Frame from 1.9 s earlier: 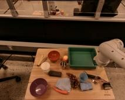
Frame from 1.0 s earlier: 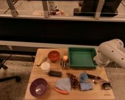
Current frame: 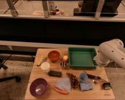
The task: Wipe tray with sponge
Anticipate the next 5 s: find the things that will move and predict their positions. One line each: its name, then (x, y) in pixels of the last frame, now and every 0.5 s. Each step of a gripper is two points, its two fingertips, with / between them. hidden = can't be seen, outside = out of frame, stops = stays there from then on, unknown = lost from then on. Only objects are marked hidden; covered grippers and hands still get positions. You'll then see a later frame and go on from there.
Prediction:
robot's right gripper: (97, 73)/(94, 59) (97, 73)/(94, 59) (97, 73)/(94, 59) (97, 73)/(94, 59) (99, 75)/(96, 61) (101, 79)/(98, 64) (102, 85)/(99, 69) (101, 90)/(98, 74) (97, 93)/(94, 77) (94, 95)/(91, 79) (92, 95)/(90, 79)

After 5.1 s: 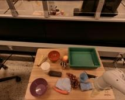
blue sponge: (86, 86) (86, 86) (86, 86) (86, 87) (86, 87) (85, 88) (85, 88) (87, 86) (89, 83) (88, 79) (86, 75)
robot's right gripper: (92, 95)/(90, 79) (90, 95)/(89, 79) (87, 94)/(86, 79) (86, 94)/(85, 79) (86, 93)/(85, 81) (86, 89)/(85, 85) (86, 88)/(86, 86) (88, 86)/(88, 84) (90, 83)/(90, 81) (90, 79)/(90, 77) (87, 74)/(87, 72)

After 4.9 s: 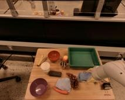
blue sponge: (86, 76) (83, 70) (80, 66) (77, 62) (74, 58) (74, 56) (76, 56) (77, 58) (77, 60) (77, 61) (78, 60)
robot's right gripper: (87, 76)/(87, 73) (84, 70)/(84, 68) (81, 65)/(81, 63) (77, 61)/(77, 59) (74, 57)/(74, 55) (75, 55)/(75, 54) (78, 56)/(78, 54) (78, 58)/(78, 56) (78, 60)/(78, 58) (78, 60)/(77, 59) (79, 60)/(79, 58)

